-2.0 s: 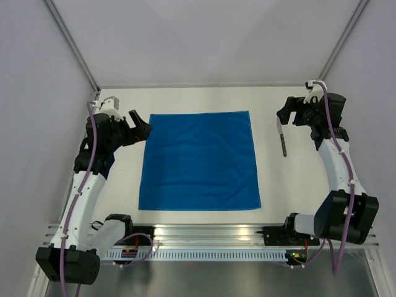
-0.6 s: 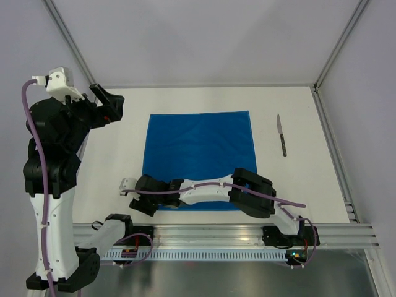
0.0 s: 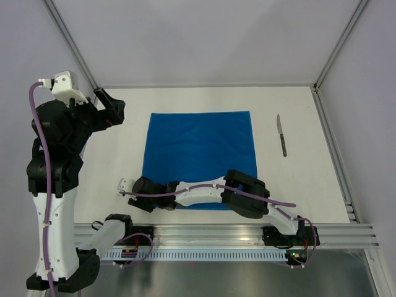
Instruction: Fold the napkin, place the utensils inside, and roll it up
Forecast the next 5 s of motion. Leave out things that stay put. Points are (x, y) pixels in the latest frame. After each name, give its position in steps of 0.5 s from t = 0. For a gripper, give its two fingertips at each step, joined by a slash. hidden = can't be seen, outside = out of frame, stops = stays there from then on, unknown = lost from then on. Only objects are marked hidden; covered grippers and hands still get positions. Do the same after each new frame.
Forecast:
blue cloth napkin: (200, 161) (200, 162) (199, 163) (202, 161) (206, 158) (210, 154) (214, 151) (216, 149) (216, 149) stops
robot's left gripper: (98, 107)/(122, 101) (100, 109)/(124, 103) (100, 109)/(124, 103) (103, 109)/(127, 103) (113, 108)/(135, 103) (117, 107)/(139, 102) (120, 107)/(141, 103) (122, 107)/(143, 102) (124, 107)/(144, 102) stops
robot's right gripper: (141, 204)/(143, 198) (143, 201)/(143, 201) (140, 195)/(140, 195) (154, 167)/(154, 167) (185, 145)/(185, 145) (206, 131)/(206, 131) (220, 121)/(220, 121) (229, 116)/(229, 116) (234, 115)/(234, 115) (238, 116)/(238, 116) (240, 116)/(240, 116)

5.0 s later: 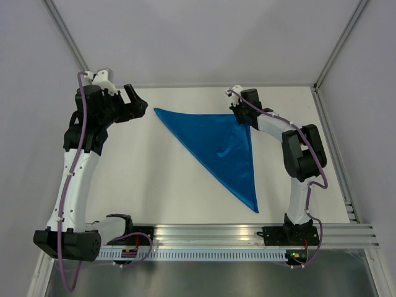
knife with dark handle: hidden hidden hidden hidden (282, 135) (282, 135) (281, 135) (273, 136) (233, 142) (210, 146) (201, 151)
robot's left gripper: (126, 108)/(146, 103) (126, 108)/(146, 104) (127, 108)/(147, 104) (128, 109)/(147, 105) (131, 113)/(150, 108) (137, 116)/(155, 112) stops
robot's right gripper: (240, 116)/(240, 116) (241, 115)/(241, 115) (242, 114)/(242, 114) (241, 115)/(248, 111) (266, 116)/(276, 112) (281, 142)/(290, 140) (281, 142)/(283, 142) (282, 140)/(282, 140) (238, 144)/(238, 144) (214, 153)/(214, 153) (205, 159)/(205, 159)

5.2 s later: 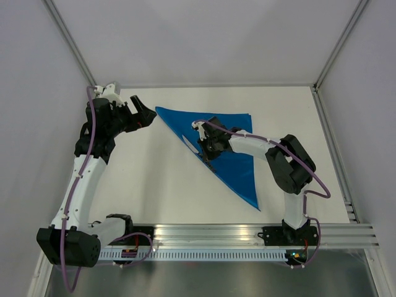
robot's left gripper: (138, 118)/(155, 113) (138, 118)/(155, 113) (138, 119)/(155, 114) (138, 119)/(155, 114) (139, 119)/(156, 114) (160, 117)/(178, 117) (221, 160)/(235, 178) (244, 192)/(250, 212) (251, 200)/(255, 215) (255, 206)/(256, 210) (255, 206)/(255, 206)
robot's right gripper: (205, 159)/(205, 159) (204, 156)/(204, 156) (205, 158)/(205, 158) (206, 158)/(206, 158) (203, 159)/(207, 156) (209, 139)/(215, 136) (274, 108)/(280, 109) (274, 110)/(280, 111) stops

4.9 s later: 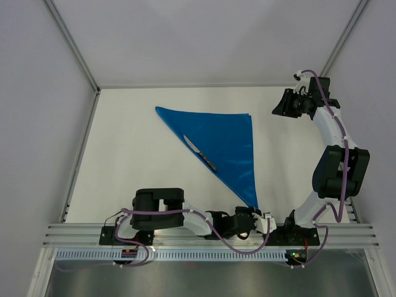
blue cloth napkin: (218, 146) (215, 140) (212, 136) stops
robot's left gripper: (255, 207)/(255, 207) (240, 155)/(240, 155) (202, 136)/(202, 136) (194, 135)/(194, 135) (189, 135)/(189, 135) (184, 137)/(190, 135) (160, 123)/(167, 118) (159, 122)/(164, 117) (159, 116)/(161, 114) (159, 117)/(159, 117) (162, 105)/(162, 105)
robot's right gripper: (274, 112)/(279, 112) (274, 112)/(279, 112) (273, 112)/(278, 112) (271, 112)/(276, 113) (269, 112)/(274, 113) (268, 112)/(273, 113) (267, 113)/(272, 113) (265, 113)/(270, 113) (265, 113)/(270, 114) (261, 116)/(265, 116) (240, 127)/(244, 125)

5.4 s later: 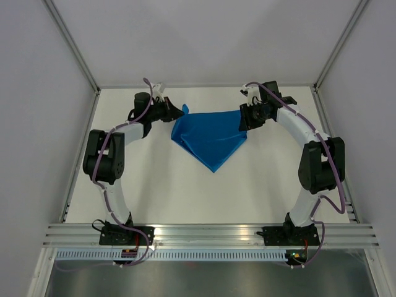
blue cloth napkin: (211, 135) (212, 137) (216, 138) (221, 140) (222, 142) (221, 144) (221, 144) (221, 143) (223, 141) stops
robot's left gripper: (184, 113)/(184, 113) (200, 130)/(200, 130) (206, 144)/(206, 144) (210, 153)/(210, 153) (214, 162)/(214, 162) (218, 167)/(218, 167) (222, 169)/(223, 171) (226, 173)/(227, 175) (235, 169)/(236, 171) (240, 159)/(244, 165) (204, 114)/(215, 117)
robot's right gripper: (240, 129)/(244, 128) (240, 129)/(245, 128) (241, 130)/(245, 129) (241, 131)/(245, 130) (242, 133)/(246, 131) (242, 133)/(246, 131) (242, 133)/(247, 131) (242, 133)/(247, 132) (242, 136)/(247, 135) (242, 132)/(247, 130) (244, 139)/(250, 134)

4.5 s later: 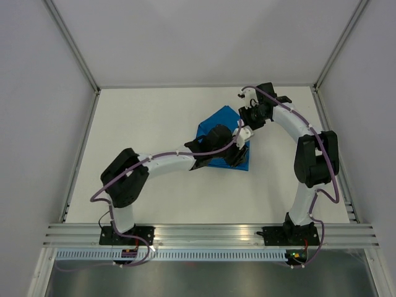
blue cloth napkin: (222, 140) (222, 140) (222, 140) (222, 140) (222, 140) (221, 140) (221, 140) (225, 141) (228, 144) (231, 145) (233, 146)
robot's left gripper: (242, 154)/(246, 160) (197, 115)/(208, 117) (174, 117)/(186, 116) (173, 119)/(185, 118) (175, 127)/(187, 127) (179, 140)/(189, 142) (198, 153)/(206, 159) (209, 161)/(215, 171) (224, 164)/(228, 174) (227, 167)/(229, 173) (231, 172)/(231, 172)
robot's right gripper: (242, 132)/(247, 129) (240, 143)/(246, 136) (225, 169)/(227, 156) (223, 170)/(224, 157) (223, 167)/(224, 159) (224, 164)/(224, 162) (224, 163)/(224, 162) (228, 165)/(228, 164) (231, 169)/(231, 168) (233, 171)/(233, 170) (235, 171)/(235, 170)

